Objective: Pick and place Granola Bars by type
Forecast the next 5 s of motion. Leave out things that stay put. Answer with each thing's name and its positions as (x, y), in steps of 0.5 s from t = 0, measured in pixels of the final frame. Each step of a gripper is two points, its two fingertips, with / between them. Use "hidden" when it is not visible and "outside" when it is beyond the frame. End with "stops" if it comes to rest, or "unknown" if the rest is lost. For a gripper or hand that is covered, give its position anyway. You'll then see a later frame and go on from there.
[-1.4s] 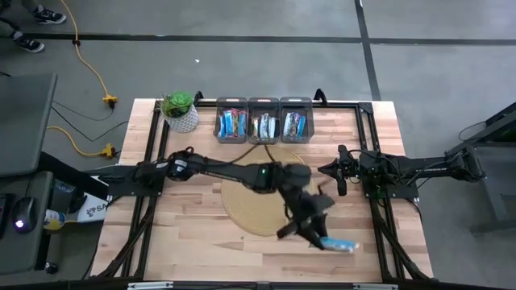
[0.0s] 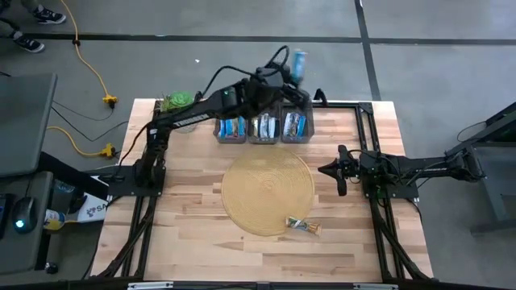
blue granola bar: (298, 68) (287, 90) (277, 113) (270, 126) (270, 126) (269, 126) (268, 126) (268, 126) (268, 126) hidden (268, 126)
robot's left gripper: (300, 76)/(305, 79) (266, 91)/(272, 92) (261, 116)/(266, 117) (260, 118)/(265, 119) (262, 120)/(266, 121) (263, 126)/(267, 126) (262, 127)/(269, 128) (275, 114)/(282, 117) (299, 101)/(301, 109) (311, 144)/(308, 155) (316, 158)/(314, 172)

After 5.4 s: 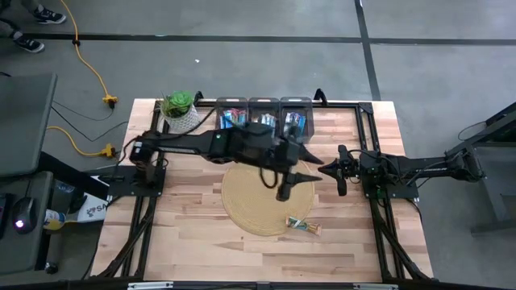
orange and silver granola bar: (303, 226) (303, 226) (303, 226) (303, 226) (303, 226) (303, 227) (304, 225) (312, 214) (332, 195) (322, 161) (290, 77)
robot's left gripper: (325, 163)/(323, 178) (317, 198)/(313, 209) (310, 220)/(305, 229) (314, 221)/(310, 230) (303, 221)/(299, 230) (303, 223)/(299, 232) (304, 226)/(301, 232) (315, 216)/(315, 218) (330, 197)/(329, 201) (324, 164)/(324, 168) (284, 73)/(288, 75)

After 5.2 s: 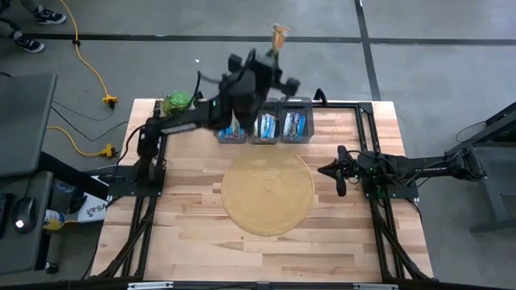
orange and silver granola bar: (277, 43) hidden (261, 120) (261, 121) stops
robot's left gripper: (275, 50)/(279, 51) (263, 69)/(266, 69) (261, 103)/(263, 103) (259, 117)/(262, 117) (258, 118)/(264, 119) (263, 109)/(273, 112) (265, 87)/(273, 94) (264, 86)/(269, 96) (201, 70)/(205, 83) (175, 93)/(177, 106) (205, 136)/(206, 145)

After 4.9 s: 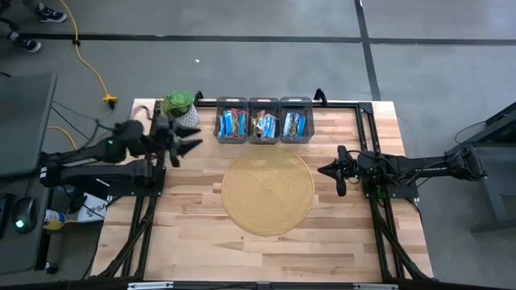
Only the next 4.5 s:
robot's left gripper: (201, 130)/(203, 140) (211, 153)/(212, 163) (208, 150)/(207, 161) (200, 152)/(199, 163) (202, 161)/(201, 172) (202, 163)/(200, 175) (202, 161)/(201, 173) (202, 168)/(202, 168) stops

